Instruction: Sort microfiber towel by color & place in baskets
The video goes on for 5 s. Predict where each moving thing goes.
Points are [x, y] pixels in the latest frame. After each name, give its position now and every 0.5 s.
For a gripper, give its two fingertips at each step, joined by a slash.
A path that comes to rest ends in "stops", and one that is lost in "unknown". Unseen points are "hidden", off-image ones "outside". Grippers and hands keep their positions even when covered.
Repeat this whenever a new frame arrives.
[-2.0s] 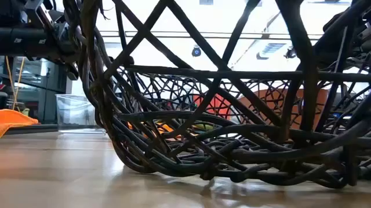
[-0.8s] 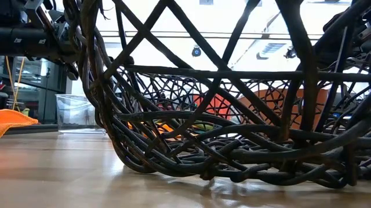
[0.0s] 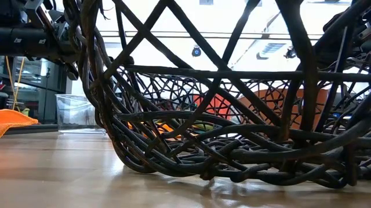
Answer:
left gripper: [112, 60]/[108, 62] [112, 60]/[108, 62] [112, 60]/[108, 62] [130, 21]/[122, 24] [138, 55]/[125, 58] [146, 99]/[129, 99] [147, 109]/[128, 109] [147, 111]/[128, 111] [148, 114]/[129, 114] [148, 125]/[134, 125] [145, 123]/[140, 123]

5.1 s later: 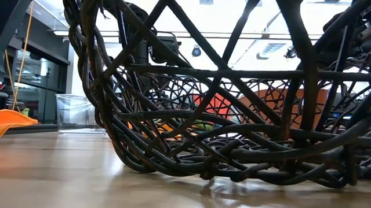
orange microfiber towel: [159, 127] [162, 78] [125, 58] [108, 83] [105, 86] [106, 84] [94, 108] [97, 112] stops
green microfiber towel: [191, 125] [185, 107] [179, 111] [179, 114] stops
left gripper: [145, 123]/[141, 123] [150, 31]/[146, 32] [114, 14]/[109, 14] [119, 40]/[114, 41] [116, 48]/[112, 49] [110, 52]/[104, 53] [106, 83]/[91, 85] [108, 76]/[92, 78] [123, 46]/[100, 55] [131, 28]/[106, 40] outside

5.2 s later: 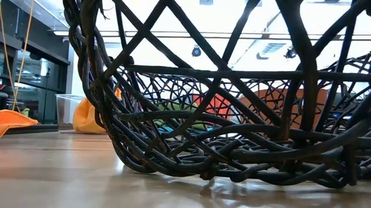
orange microfiber towel: hidden hidden hidden hidden hidden [275, 23] [190, 31] [119, 39] [104, 48] [116, 66] [125, 92]
right gripper: outside outside outside outside outside outside outside outside [108, 0]/[109, 2] [116, 11]/[117, 14] [110, 45]/[111, 49]

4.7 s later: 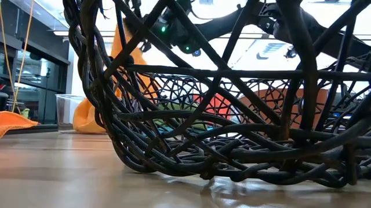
orange microfiber towel: [128, 76] [123, 102] [100, 97] [100, 97] [100, 97] [100, 97] [100, 97] [100, 97] [97, 91] [88, 90] [88, 97]
left gripper: outside outside outside outside [131, 70]/[109, 68] [132, 86]/[110, 83] [134, 105]/[116, 103] [133, 107]/[128, 107] [125, 75]/[120, 76] [102, 49]/[97, 50] [108, 65]/[104, 66]
right gripper: [122, 18]/[123, 22] [101, 62]/[103, 67] [97, 29]/[100, 55] [159, 30]/[167, 44] [207, 18]/[214, 25] [247, 23]/[258, 27] [261, 42]/[275, 53] [254, 38]/[266, 50] [253, 38]/[266, 50] [251, 36]/[264, 48] [250, 35]/[263, 47]

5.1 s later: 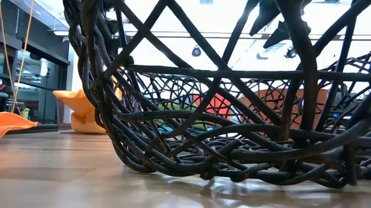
orange microfiber towel: [88, 99] [107, 81] [100, 99] [95, 108] stops
orange microfiber towel: [9, 120] [9, 120] [9, 120] [9, 120] [9, 120] [9, 120] [9, 120] [9, 120] [9, 120] [9, 122] [19, 87]
left gripper: [111, 70]/[107, 72] [117, 27]/[113, 28] [109, 65]/[101, 67] [107, 90]/[94, 91] [115, 91]/[98, 92] [123, 91]/[103, 92] [108, 66]/[92, 67] [77, 42]/[64, 43] [21, 18]/[12, 21] outside outside
right gripper: [250, 35]/[263, 47] [250, 35]/[263, 47] [250, 36]/[263, 48] [247, 38]/[261, 49] [243, 39]/[256, 50] [238, 40]/[251, 50] [239, 37]/[252, 47] [241, 35]/[253, 45] [241, 35]/[253, 45] [241, 35]/[253, 46] [240, 24]/[252, 36]

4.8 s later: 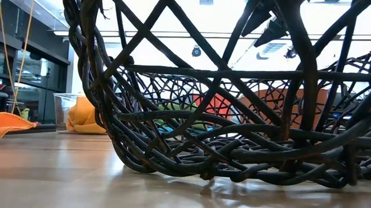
orange microfiber towel: [9, 122] [34, 34] [144, 40] [105, 57] [100, 66] [110, 75] [116, 70] [109, 75] [90, 80] [82, 79] [89, 88]
left gripper: outside outside outside outside [113, 5]/[109, 6] [131, 23]/[127, 24] [140, 12]/[136, 15] [118, 24]/[114, 27] [79, 42]/[75, 44] [73, 38]/[69, 40] [93, 50]/[82, 51]
right gripper: [242, 36]/[254, 47] [238, 5]/[248, 21] outside outside outside [246, 1]/[253, 5] [246, 2]/[252, 6] [246, 2]/[251, 7] stops

